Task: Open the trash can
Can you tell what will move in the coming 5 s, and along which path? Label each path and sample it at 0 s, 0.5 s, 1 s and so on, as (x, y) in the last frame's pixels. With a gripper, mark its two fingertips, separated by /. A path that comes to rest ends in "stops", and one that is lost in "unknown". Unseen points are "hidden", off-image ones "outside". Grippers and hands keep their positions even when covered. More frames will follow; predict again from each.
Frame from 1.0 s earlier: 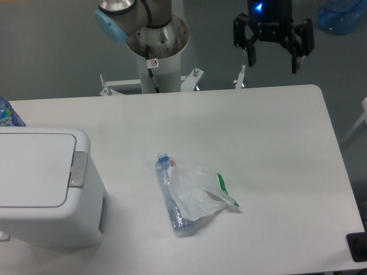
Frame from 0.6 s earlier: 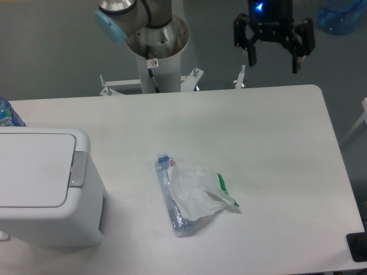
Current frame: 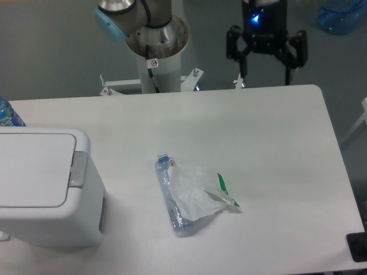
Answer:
gripper: (281, 96)/(240, 89) (247, 128)/(202, 127) (195, 149)/(150, 149) (158, 161)/(112, 157) (141, 170)/(96, 165) (136, 180)/(90, 174) (134, 188)/(89, 182) (131, 188)/(86, 182) (125, 188)/(80, 182) (120, 188)/(75, 181) (120, 188)/(75, 182)

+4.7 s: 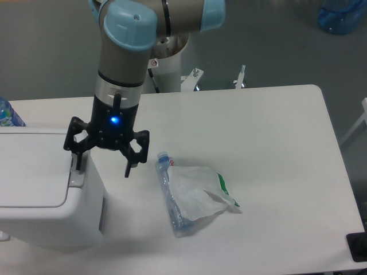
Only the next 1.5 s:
gripper: (120, 188)/(75, 181) (120, 189)/(75, 182) (120, 190)/(75, 183) (150, 188)/(102, 185)

